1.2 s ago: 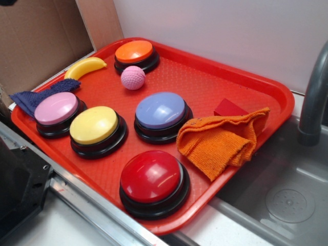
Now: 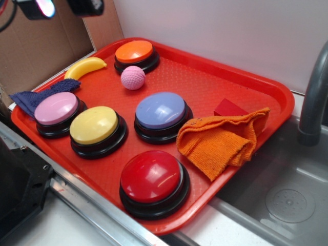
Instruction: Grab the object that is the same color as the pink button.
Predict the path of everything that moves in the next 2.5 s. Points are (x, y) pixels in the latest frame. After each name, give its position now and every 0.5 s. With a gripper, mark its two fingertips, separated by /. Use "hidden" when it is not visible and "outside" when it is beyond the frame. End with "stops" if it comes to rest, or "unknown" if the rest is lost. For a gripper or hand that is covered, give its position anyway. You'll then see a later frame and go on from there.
pink golf ball: (133, 78) (135, 78) (136, 78) (138, 77) (131, 71) (125, 65)
robot's right gripper: (54, 19)/(94, 17) (90, 43)/(128, 37) (113, 66)/(147, 59) (119, 81)/(152, 76) (126, 79)/(149, 75) (117, 55)/(136, 56)

